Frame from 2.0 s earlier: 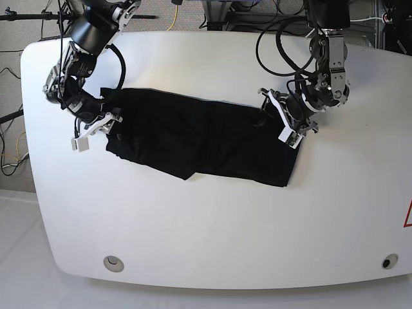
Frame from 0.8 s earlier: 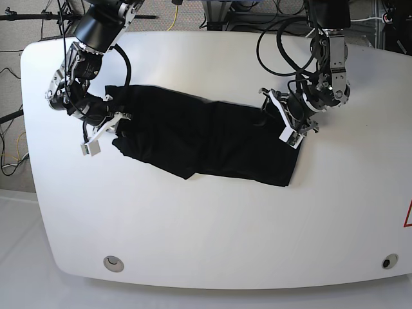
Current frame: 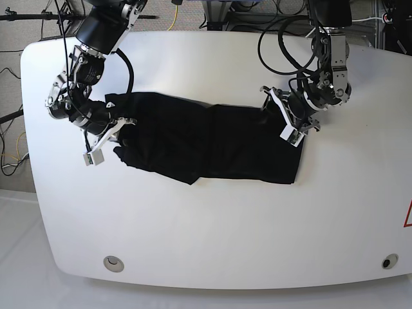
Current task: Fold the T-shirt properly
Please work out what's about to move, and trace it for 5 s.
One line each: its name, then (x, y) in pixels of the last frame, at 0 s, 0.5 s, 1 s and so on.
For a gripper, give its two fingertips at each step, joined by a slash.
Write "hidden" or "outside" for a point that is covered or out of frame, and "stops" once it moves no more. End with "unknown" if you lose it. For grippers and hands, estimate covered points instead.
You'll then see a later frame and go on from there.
black T-shirt with orange print: (202, 139) (185, 134) (184, 137) (188, 142) (191, 143) (194, 144) (201, 145) (208, 147) (220, 145) (230, 143) (233, 143)
robot's right gripper: (134, 144)/(132, 144) (111, 142)/(108, 142) (119, 150)/(116, 150) (126, 151)/(124, 151) (136, 152)/(134, 152) (167, 153)/(165, 154) (188, 152)/(186, 153) (202, 151)/(200, 152) (228, 146)/(226, 148) (253, 141)/(251, 143) (262, 147)/(259, 148)

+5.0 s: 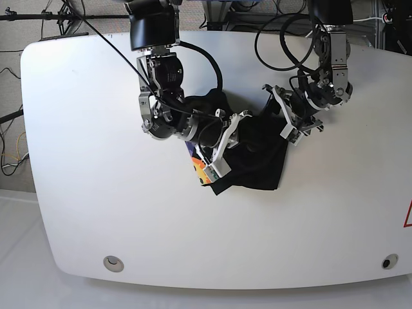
robot's left gripper: (276, 135)/(262, 125) (276, 135)/(261, 125) (276, 136)/(262, 126) (279, 142)/(264, 131) (315, 154)/(298, 146) (320, 149)/(304, 141) (320, 153)/(303, 145) (309, 148)/(292, 140) (311, 144)/(294, 136) (307, 145)/(290, 136) (314, 147)/(298, 139)
robot's right gripper: (262, 147)/(259, 148) (262, 143)/(260, 145) (264, 142)/(259, 145) (281, 133)/(261, 148) (287, 145)/(269, 161) (274, 161)/(262, 173) (286, 147)/(275, 157) (275, 150)/(273, 152) (274, 153)/(273, 153) (260, 150)/(260, 151) (251, 119)/(250, 120)

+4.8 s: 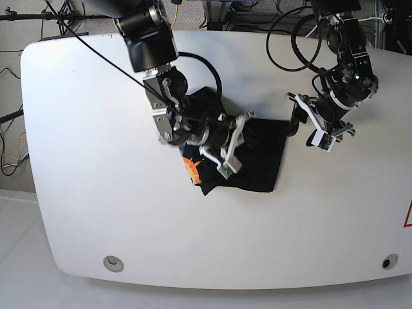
black T-shirt with orange print: (229, 144) (229, 144) (229, 144) (229, 144) (229, 144) (229, 144) (232, 145) (236, 147) (240, 148) (245, 145) (245, 144)
robot's left gripper: (306, 150)/(289, 141) (322, 147)/(305, 139) (353, 157)/(335, 152) (361, 157)/(343, 153) (361, 156)/(343, 152) (361, 156)/(344, 152) (361, 153)/(343, 149) (361, 153)/(343, 149) (361, 153)/(343, 149) (360, 149)/(343, 145) (360, 147)/(342, 143)
robot's right gripper: (256, 142)/(255, 143) (252, 136)/(251, 136) (244, 159)/(243, 160) (214, 136)/(195, 151) (197, 122)/(180, 134) (195, 116)/(178, 126) (191, 119)/(190, 120) (231, 116)/(230, 117) (273, 127)/(273, 128) (283, 123)/(283, 125) (288, 120)/(286, 123)

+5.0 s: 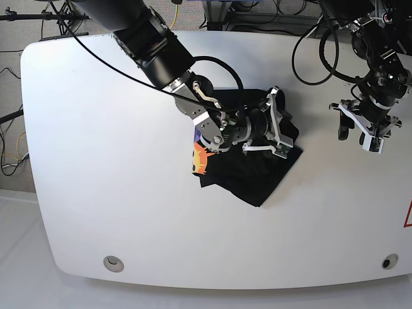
black T-shirt with orange print: (245, 144) (246, 143) (247, 142) (247, 143) (243, 146) (240, 149) (231, 148) (221, 145) (211, 142) (201, 140) (197, 139)
robot's left gripper: (360, 147)/(342, 143) (360, 147)/(342, 143) (360, 147)/(342, 143) (342, 159)/(324, 151) (296, 137)/(290, 134) (290, 125)/(289, 125) (277, 125)/(277, 125) (262, 149)/(261, 148) (257, 165)/(257, 164) (239, 179)/(238, 179) (239, 177)/(238, 177)
robot's right gripper: (288, 120)/(286, 123) (302, 122)/(292, 139) (310, 155)/(300, 172) (268, 179)/(256, 194) (235, 184)/(235, 184) (228, 185)/(228, 185) (219, 171)/(218, 172) (208, 161)/(208, 162) (186, 158)/(186, 158) (178, 148)/(178, 148) (171, 147)/(170, 147)

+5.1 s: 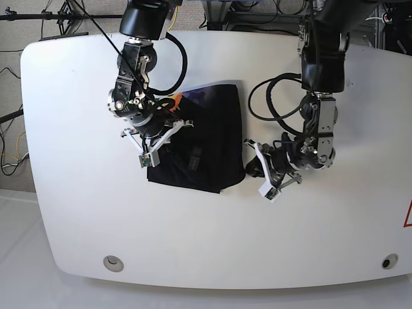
black T-shirt with orange print: (197, 139) (203, 138) (203, 138) (203, 138) (203, 138) (203, 138) (203, 138) (205, 143) (208, 162) (209, 183) (209, 183)
robot's left gripper: (246, 177)/(245, 177) (263, 191)/(263, 191) (269, 197)/(269, 196) (296, 185)/(296, 185) (331, 167)/(331, 166) (338, 149)/(337, 149) (342, 141)/(341, 141) (343, 137)/(342, 137) (342, 135)/(342, 135) stops
robot's right gripper: (170, 149)/(169, 149) (179, 161)/(160, 162) (170, 193)/(150, 194) (170, 163)/(149, 169) (166, 139)/(166, 139) (174, 112)/(174, 113) (195, 86)/(195, 86) (191, 92)/(191, 92) (198, 117)/(198, 117) (210, 137)/(210, 137) (199, 125)/(199, 125)

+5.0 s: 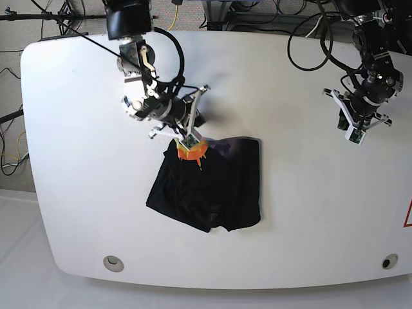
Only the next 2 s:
robot's left gripper: (342, 133)/(341, 132) (346, 126)/(346, 126) outside outside (355, 2)/(354, 2)
robot's right gripper: (199, 125)/(199, 125) (157, 105)/(157, 105) (61, 70)/(60, 70) (37, 21)/(37, 21) outside

